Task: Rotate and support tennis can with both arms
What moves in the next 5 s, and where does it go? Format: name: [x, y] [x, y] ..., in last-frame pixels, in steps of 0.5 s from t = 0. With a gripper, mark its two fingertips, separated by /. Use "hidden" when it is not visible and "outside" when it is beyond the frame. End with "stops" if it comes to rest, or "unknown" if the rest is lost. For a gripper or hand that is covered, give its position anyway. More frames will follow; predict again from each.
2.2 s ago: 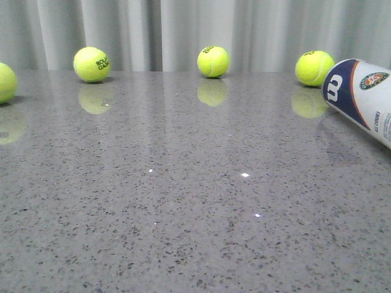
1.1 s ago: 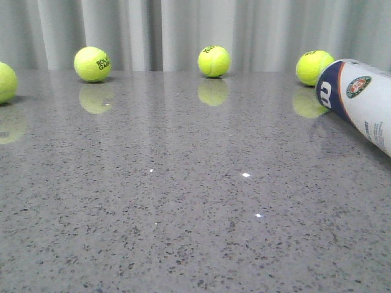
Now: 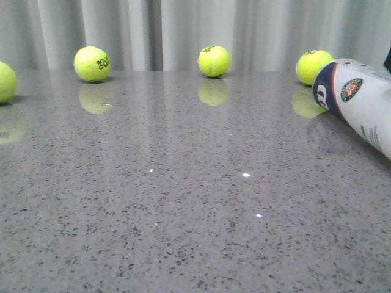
white and blue tennis can: [365, 102] [362, 95] [296, 49] [249, 68] [211, 106] [209, 102] stops
robot's right gripper: outside [380, 104]/outside [320, 31]/[343, 30] [251, 101]/[243, 81] [246, 113]/[237, 88] [245, 75]/[239, 49] outside outside outside outside outside

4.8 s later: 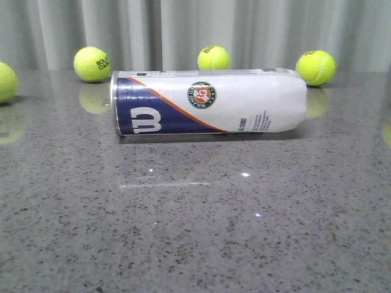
white and blue tennis can: [208, 102] [208, 101] [207, 100] [208, 101] [211, 95] [203, 63] [156, 0] [118, 4] [125, 19] [117, 29] [109, 40]
robot's left gripper: outside outside [26, 63]/[44, 28] [90, 90]/[105, 57] [136, 82]/[139, 76] [137, 28]/[138, 26] outside outside outside outside outside

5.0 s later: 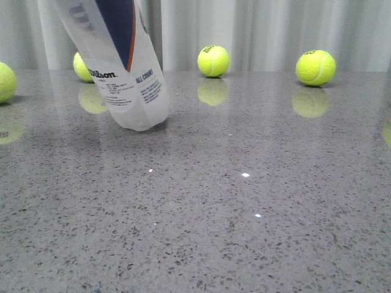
white and blue tennis can: [109, 40] [126, 42] [133, 43] [140, 44] [144, 45] stops

